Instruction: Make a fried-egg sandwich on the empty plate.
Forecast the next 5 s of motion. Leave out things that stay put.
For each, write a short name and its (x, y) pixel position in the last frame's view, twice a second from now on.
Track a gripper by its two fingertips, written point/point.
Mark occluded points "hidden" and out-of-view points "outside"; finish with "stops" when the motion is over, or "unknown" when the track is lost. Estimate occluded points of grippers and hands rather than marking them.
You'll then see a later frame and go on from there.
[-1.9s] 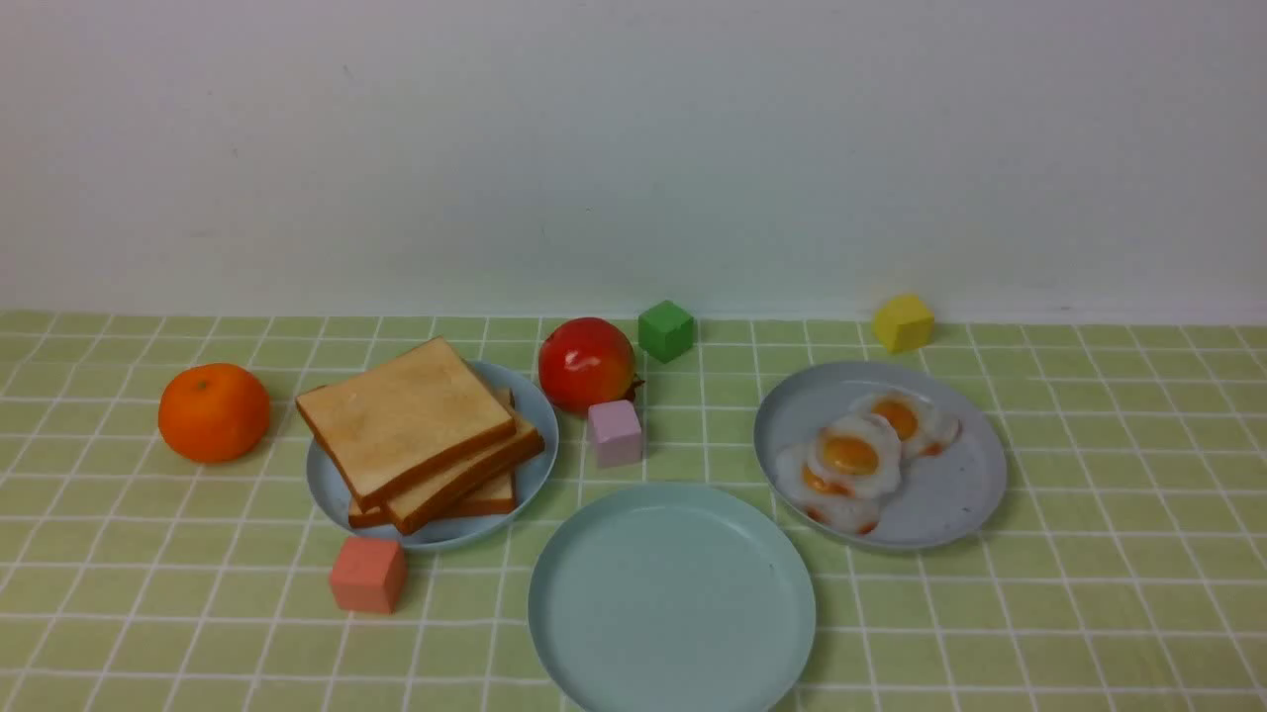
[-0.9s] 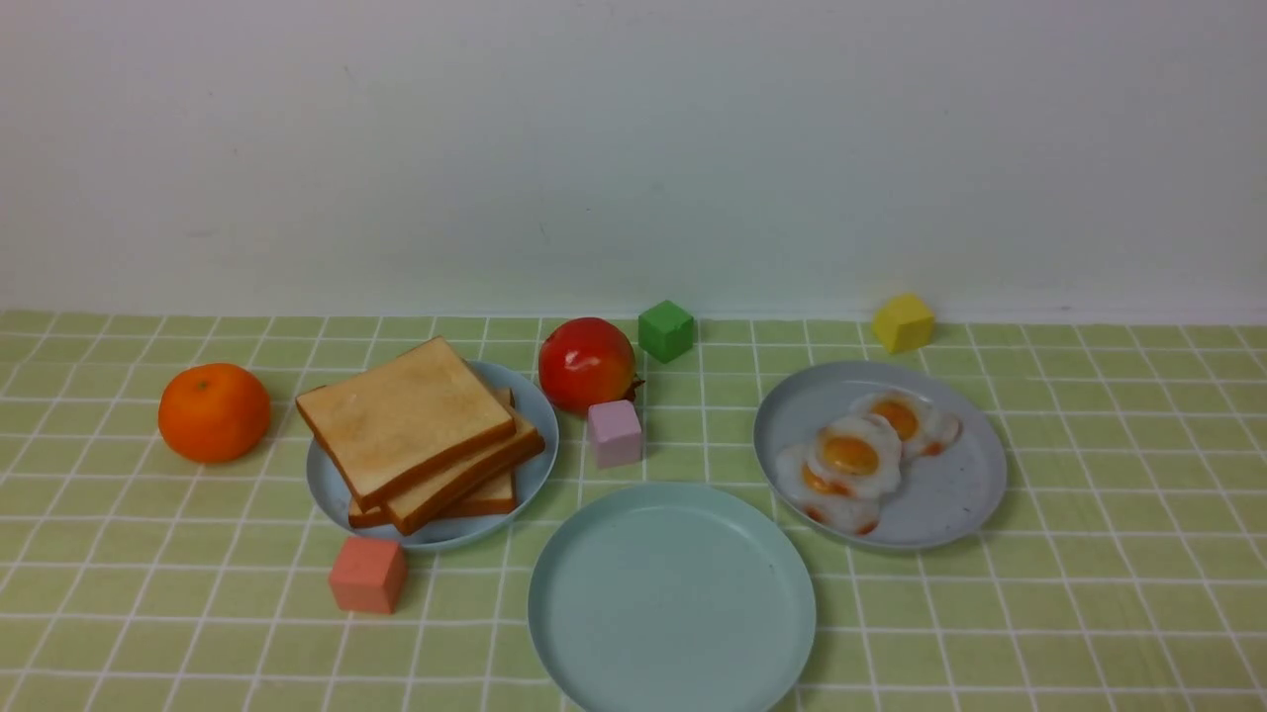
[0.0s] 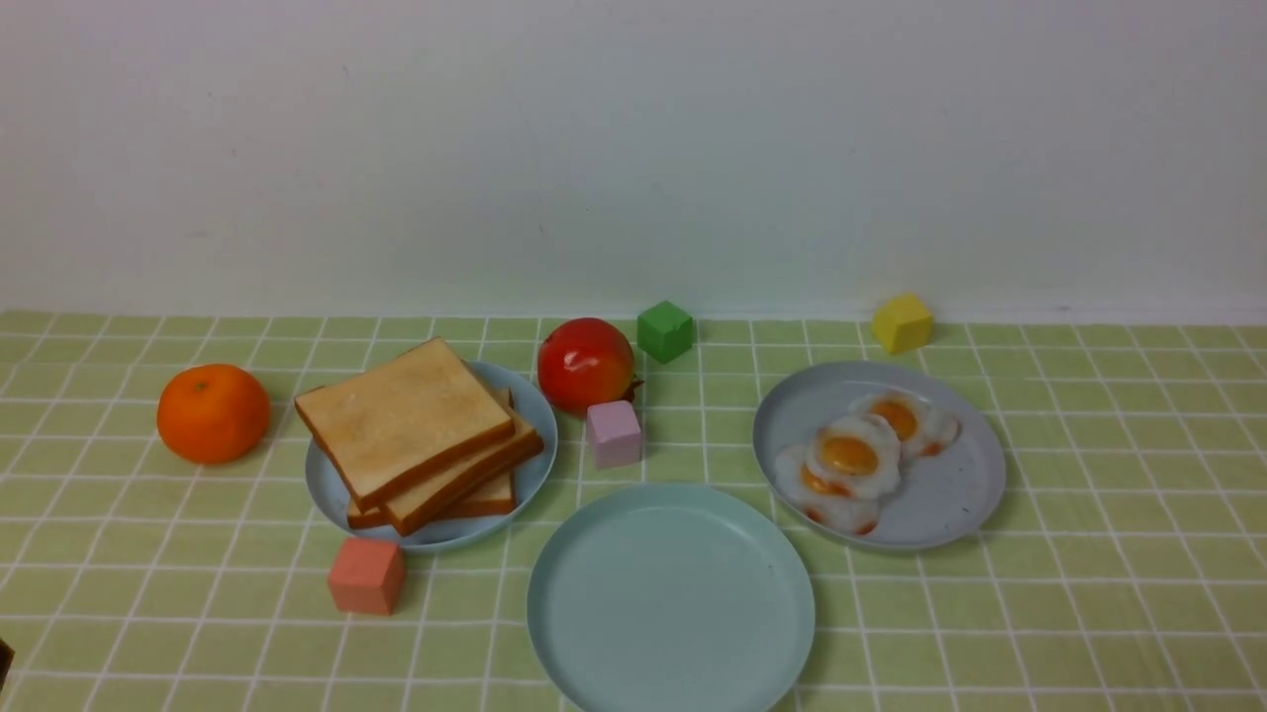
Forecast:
toast slice: (404, 419) (404, 419) (404, 419) (404, 419) (411, 418) (418, 417) (511, 435) (604, 453) (667, 587) (667, 593) (671, 601)
robot's left gripper: outside outside outside (221, 490)/(262, 462) (296, 475)/(341, 435) (348, 469)/(376, 441) (341, 417)/(356, 404) (512, 460)/(529, 455) (588, 603)/(612, 596) (518, 505)/(605, 499) (702, 453)/(717, 459)
robot's right gripper: outside outside outside (1056, 485)/(1097, 476) (971, 528)/(1007, 511) (958, 527)/(994, 513) (955, 527)/(991, 514) (955, 521)/(990, 506) (954, 477)/(991, 466) (1006, 404)/(1070, 413) (912, 432)/(956, 464)

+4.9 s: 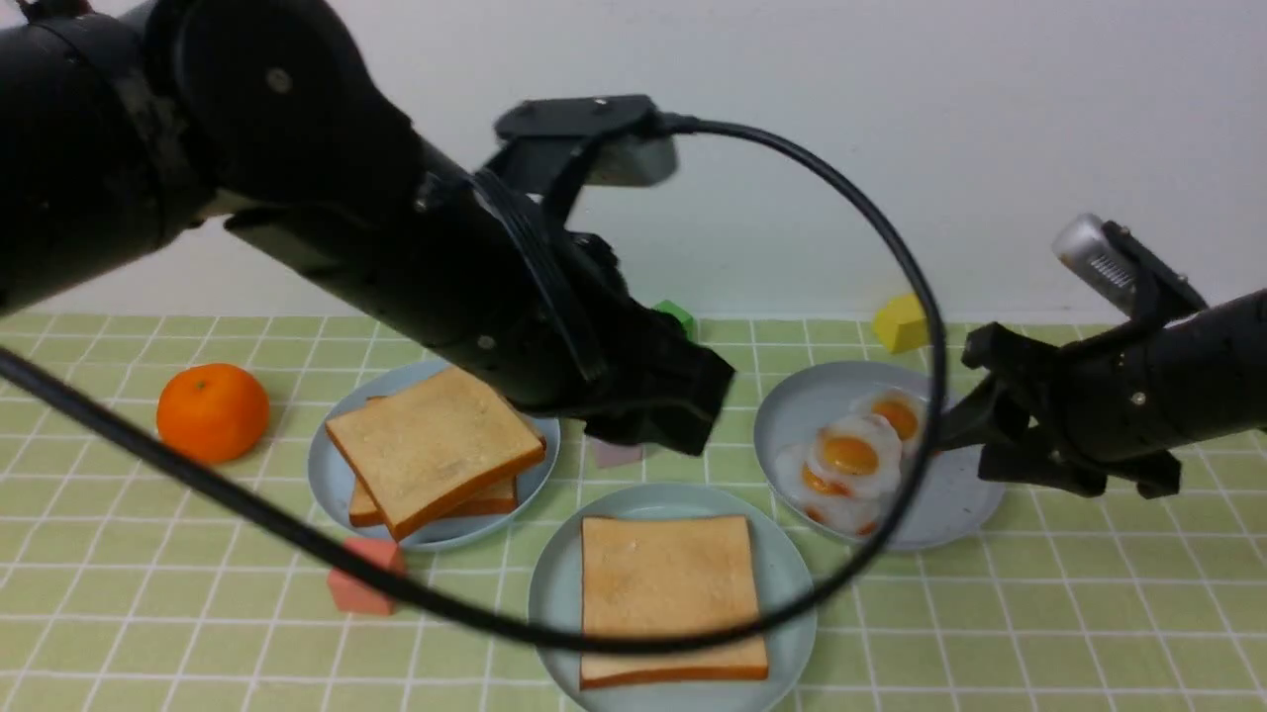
fried egg: (855, 455) (855, 455) (851, 455) (847, 418) (842, 381) (750, 449) (669, 564) (653, 587) stops
robot's left gripper: (663, 424)/(702, 437) (687, 457)/(687, 457) (665, 461)/(665, 461) (649, 476)/(649, 476) (490, 422)/(490, 422) (336, 586)/(336, 586) (319, 627)/(321, 628) (389, 529)/(393, 530) (298, 463)/(309, 456) (330, 486)/(373, 450) (371, 464)/(382, 455)
robot's right gripper: (933, 433)/(975, 461) (890, 445)/(934, 488) (868, 444)/(899, 484) (870, 467)/(879, 479) (885, 372)/(889, 377) (691, 471)/(696, 474) (678, 554)/(700, 565) (771, 421)/(849, 408) (1003, 444)/(1094, 423) (938, 518)/(1011, 482) (933, 511)/(1004, 473)

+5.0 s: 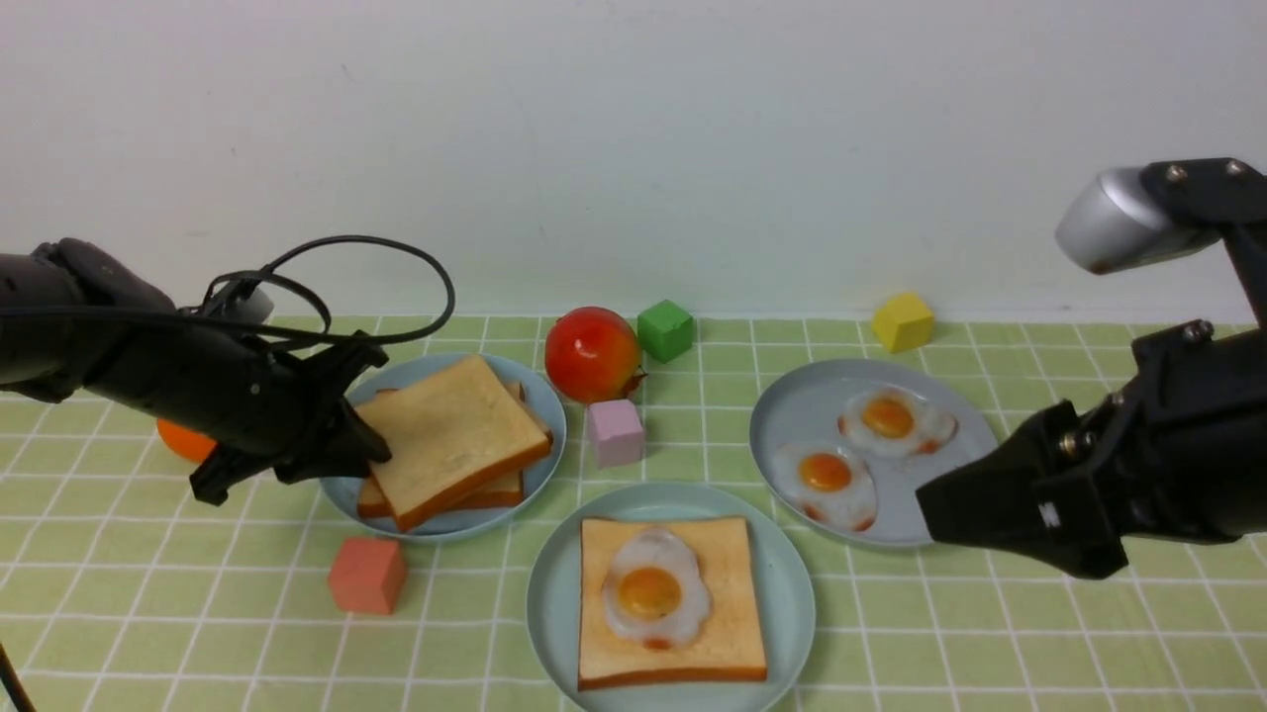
toast slice: (447, 441) (532, 462) (625, 510) (673, 576) stops
robot's left gripper: (371, 464)/(382, 455) (346, 375)/(352, 370) (568, 500)/(575, 499) (592, 566)/(601, 563) (517, 556)/(589, 543) (294, 512)/(369, 509) outside (141, 698)/(142, 698) outside outside outside
robot's right gripper: (933, 511)/(1004, 473) (937, 532)/(1006, 492) (927, 521)/(997, 484) (956, 520)/(976, 510) (1032, 494)/(1035, 493) (1256, 609)/(1265, 605) outside stops

